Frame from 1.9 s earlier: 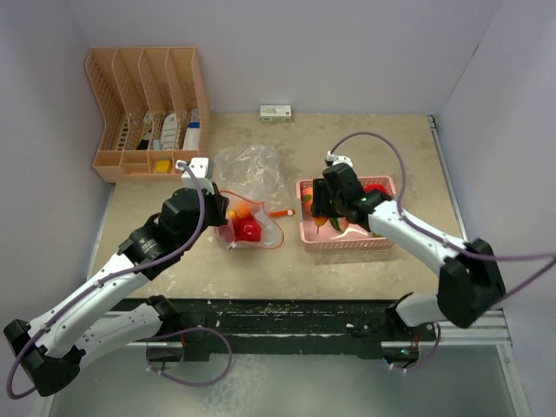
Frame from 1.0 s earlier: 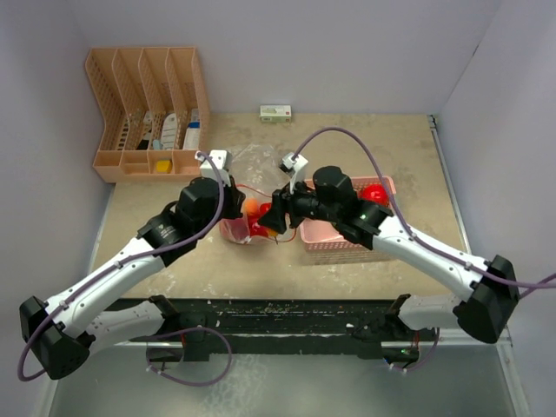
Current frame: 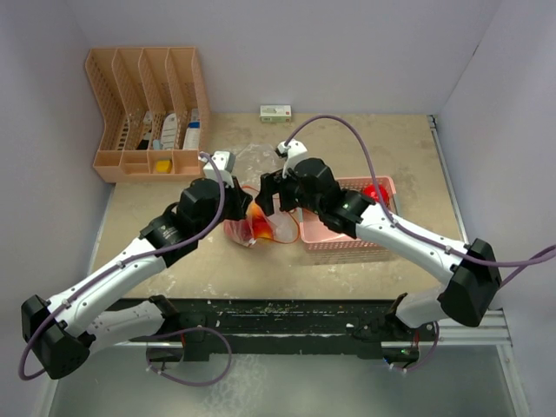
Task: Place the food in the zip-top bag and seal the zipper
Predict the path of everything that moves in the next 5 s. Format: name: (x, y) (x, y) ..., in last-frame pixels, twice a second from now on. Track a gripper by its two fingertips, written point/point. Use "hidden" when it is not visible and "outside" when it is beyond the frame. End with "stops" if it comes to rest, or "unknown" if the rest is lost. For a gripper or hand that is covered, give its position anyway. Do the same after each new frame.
clear zip-top bag with orange zipper: (258, 219) (262, 217) (266, 215) (265, 205) (265, 195) (265, 189) (265, 183) (265, 187) (264, 195) (267, 213) (273, 237)
yellow-red pear: (261, 228) (266, 227) (271, 226) (272, 217) (272, 208) (272, 203) (271, 197) (269, 201) (264, 209) (262, 226) (262, 249)
glossy red apple: (252, 228) (257, 227) (262, 225) (269, 213) (275, 201) (276, 195) (276, 190) (276, 194) (276, 205) (279, 224) (283, 250)
pinkish-red apple: (237, 230) (244, 228) (250, 226) (250, 216) (250, 207) (250, 201) (250, 196) (252, 205) (256, 222) (256, 241) (253, 261)
orange-red peach: (254, 212) (259, 210) (264, 207) (262, 200) (260, 194) (261, 188) (263, 183) (264, 188) (267, 199) (270, 217) (273, 239)
robot's left gripper: (251, 196)/(251, 196) (250, 196)/(250, 196) (250, 202)/(253, 203) (228, 202)/(253, 217) (248, 210)/(268, 231) (252, 208)/(274, 227) (260, 208)/(287, 227) (251, 205)/(280, 219) (264, 210)/(265, 210) (237, 199)/(238, 199) (257, 231)/(258, 232)
robot's right gripper: (257, 199)/(281, 188) (272, 214)/(296, 203) (286, 193)/(286, 193) (294, 180)/(294, 180) (281, 161)/(281, 161) (276, 155)/(276, 155) (271, 149)/(271, 149) (269, 151)/(269, 151) (269, 154)/(269, 154) (279, 173)/(286, 173) (295, 186)/(318, 173)

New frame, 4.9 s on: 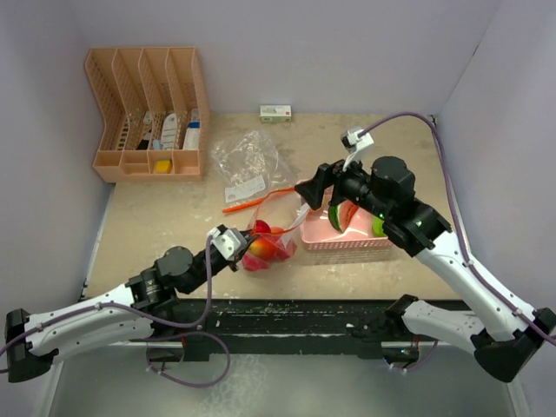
clear zip-top bag with orange zipper: (273, 236) (271, 245) (270, 253) (269, 255) (268, 255) (268, 252) (268, 251) (267, 251) (266, 252) (268, 255) (273, 259)
yellow-red pear: (262, 248) (259, 255) (256, 262) (255, 262) (255, 260) (255, 258) (253, 256) (252, 256) (251, 258) (253, 262) (256, 267)
glossy red apple: (283, 248) (281, 258) (278, 268) (277, 268) (275, 267) (277, 264) (276, 263) (275, 263) (274, 264) (276, 267) (280, 271)
pinkish-red apple: (254, 260) (250, 266) (247, 272) (246, 271) (245, 269) (247, 265) (244, 263) (243, 263) (242, 265) (244, 270) (248, 278)
orange-red peach: (274, 238) (272, 246) (270, 254) (269, 254) (268, 252) (270, 249) (269, 248) (269, 248) (267, 249) (268, 251) (274, 257)
robot's left gripper: (257, 231)/(258, 232) (253, 240)/(254, 241) (256, 244)/(256, 245) (254, 244)/(255, 245) (253, 241)/(254, 243) (250, 240)/(253, 243) (241, 231)/(248, 238) (251, 233)/(251, 233) (247, 234)/(247, 234) (255, 242)/(255, 242) (259, 244)/(259, 244)
robot's right gripper: (295, 186)/(319, 173) (267, 225)/(279, 199) (259, 246)/(259, 217) (256, 265)/(255, 246) (258, 240)/(258, 240) (260, 235)/(260, 235) (261, 235)/(261, 235) (261, 235)/(261, 235) (259, 244)/(266, 222) (247, 248)/(245, 224) (245, 251)/(243, 242)

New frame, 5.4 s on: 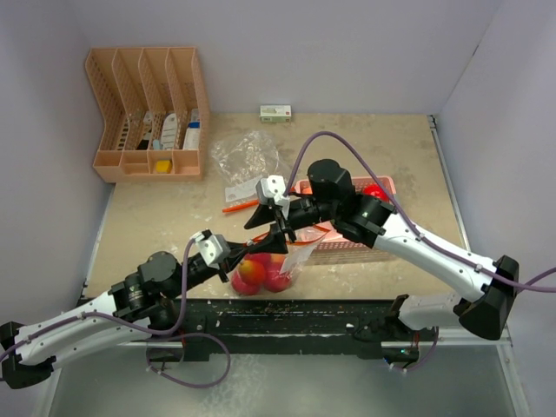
clear zip-top bag with orange zipper: (273, 263) (273, 263) (272, 263) (272, 263) (270, 263) (256, 263) (237, 259) (218, 255) (205, 248) (195, 246) (188, 247)
yellow-red pear: (251, 271) (251, 271) (250, 271) (250, 271) (247, 272) (236, 272) (216, 268) (196, 264) (187, 259) (184, 257) (184, 256)
glossy red apple: (276, 278) (276, 278) (275, 278) (275, 278) (273, 279) (261, 280) (242, 277) (223, 274) (213, 265) (207, 258) (201, 252)
pinkish-red apple: (244, 281) (244, 281) (244, 281) (244, 281) (241, 282) (228, 284) (207, 281) (186, 279) (178, 277) (178, 278) (183, 279)
orange-red peach: (274, 262) (274, 262) (274, 262) (274, 262) (272, 263) (258, 265) (235, 262) (212, 260) (198, 256) (190, 253) (186, 250)
robot's left gripper: (255, 245)/(255, 245) (254, 245)/(254, 245) (254, 245)/(254, 245) (254, 245)/(254, 245) (251, 246)/(251, 246) (244, 241)/(244, 241) (223, 233)/(223, 233) (183, 222)/(183, 222) (181, 218)/(181, 218) (181, 202)/(181, 202) (165, 189)/(165, 189)
robot's right gripper: (248, 250)/(244, 228) (246, 251)/(243, 231) (246, 252)/(243, 235) (245, 245)/(244, 242) (248, 241)/(248, 239) (255, 233)/(255, 231) (261, 229)/(262, 227) (266, 224)/(267, 222) (272, 221)/(273, 219) (270, 201)/(295, 180) (271, 187)/(297, 174)

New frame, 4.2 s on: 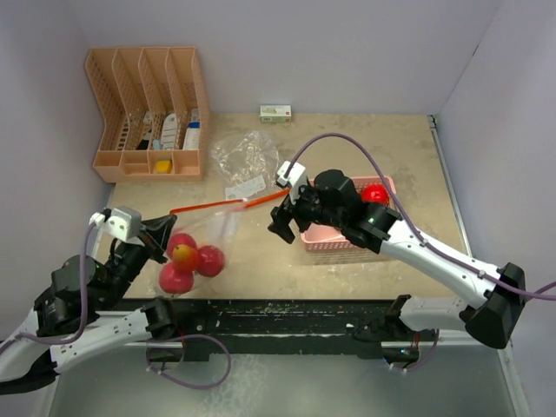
clear zip-top bag with orange zipper: (199, 245) (192, 247) (184, 248) stops
glossy red apple: (209, 261) (204, 255) (199, 249) stops
robot's left gripper: (176, 214)/(176, 214) (177, 192)/(177, 192) (151, 199)/(172, 195) (154, 207)/(192, 202) (171, 202)/(209, 204) (185, 204)/(219, 209) (200, 205)/(231, 214) (197, 203)/(229, 212) (195, 204)/(228, 213) stops
robot's right gripper: (269, 226)/(285, 201) (273, 193)/(300, 177) (265, 184)/(289, 171) (253, 178)/(276, 166) (259, 191)/(274, 184) (263, 177)/(263, 177) (248, 170)/(260, 164) (263, 215)/(276, 197) (262, 210)/(272, 192) (266, 199)/(271, 192) (261, 188)/(261, 188)

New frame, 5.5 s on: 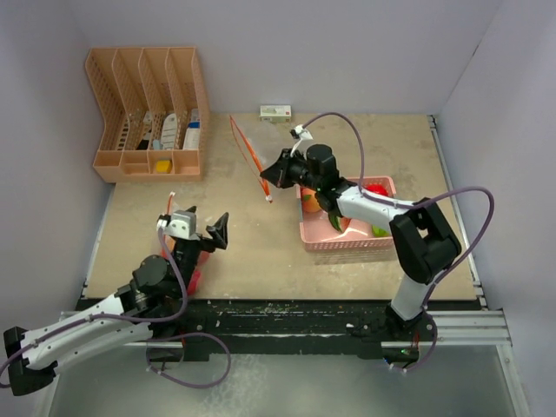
clear zip-top bag with orange zipper: (259, 154) (252, 159) (254, 170) (257, 178) (259, 184) (261, 191) (264, 199) (237, 203) (242, 208) (250, 209) (253, 216)
robot's left gripper: (197, 205)/(227, 212) (208, 189)/(237, 194) (227, 186)/(254, 191) (237, 187)/(259, 186) (244, 188)/(260, 185) (256, 188)/(256, 188) (247, 190)/(247, 190) (224, 202)/(224, 202) (233, 206)/(233, 206) (241, 203)/(241, 203) (229, 206)/(229, 206)
robot's right gripper: (260, 174)/(260, 174) (260, 173)/(260, 173) (268, 193)/(268, 193) (269, 193)/(269, 193) (268, 197)/(268, 197) (271, 201)/(271, 201) (293, 204)/(293, 204) (317, 204)/(317, 204) (274, 193)/(297, 181) (245, 203)/(261, 191) (274, 195)/(274, 195)

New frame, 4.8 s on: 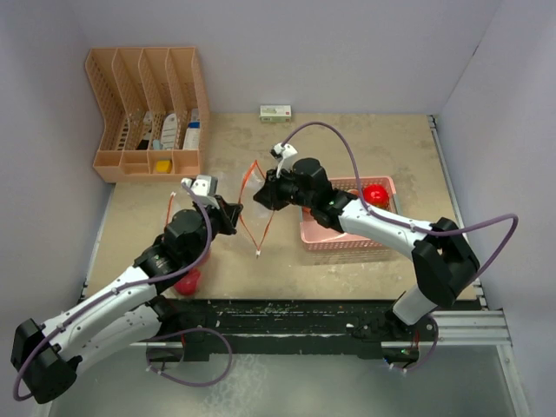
toy watermelon slice: (342, 213) (342, 213) (342, 213) (342, 213) (342, 213) (341, 213) (341, 208) (330, 197) (305, 187) (287, 197) (268, 206)
robot's left gripper: (241, 204)/(241, 204) (216, 209)/(216, 209) (229, 202)/(229, 202) (219, 193)/(219, 193) (229, 201)/(229, 201) (237, 198)/(237, 198) (235, 196)/(235, 196) (237, 199)/(237, 199) (239, 199)/(239, 199) (241, 193)/(241, 193) (246, 192)/(246, 192)
robot's right gripper: (255, 196)/(256, 195) (283, 196)/(286, 195) (272, 197)/(297, 182) (318, 190)/(349, 190) (329, 201)/(358, 207) (329, 202)/(354, 208) (343, 204)/(347, 205) (336, 189)/(344, 190) (296, 199)/(300, 195) (275, 224)/(277, 221) (263, 205)/(267, 205)

